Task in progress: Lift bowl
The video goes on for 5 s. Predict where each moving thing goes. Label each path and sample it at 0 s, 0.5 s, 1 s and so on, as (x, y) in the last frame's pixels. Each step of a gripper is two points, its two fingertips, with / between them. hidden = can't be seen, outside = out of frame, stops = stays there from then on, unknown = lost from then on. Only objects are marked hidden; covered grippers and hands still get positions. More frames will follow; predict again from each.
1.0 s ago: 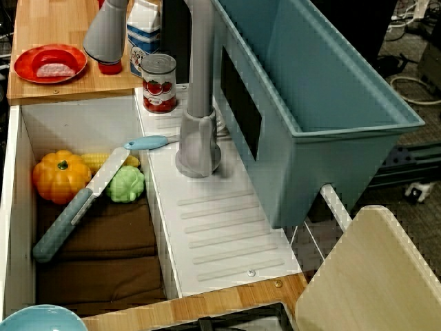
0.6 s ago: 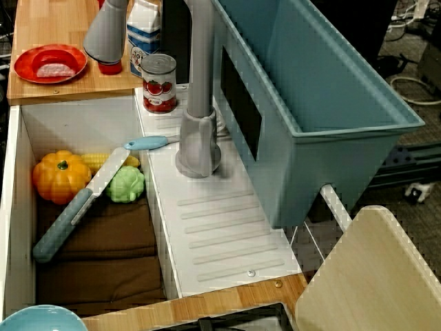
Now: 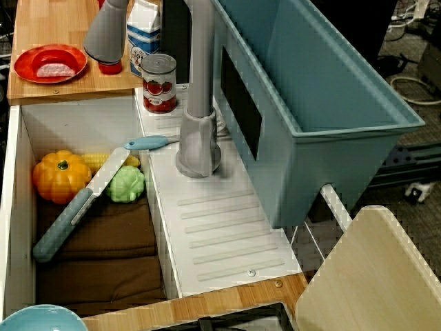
light blue bowl: (43, 328) (43, 328) (43, 328) (43, 328) (43, 328) (43, 328) (43, 328) (42, 328) (37, 326) (26, 324) (15, 310)
black robot gripper: outside outside outside (36, 284)/(3, 301) (39, 297)/(5, 311) (43, 324)/(10, 327) (42, 330)/(10, 330) (38, 330)/(8, 330) (28, 328)/(10, 330) (20, 322)/(7, 329) (5, 297)/(0, 301)

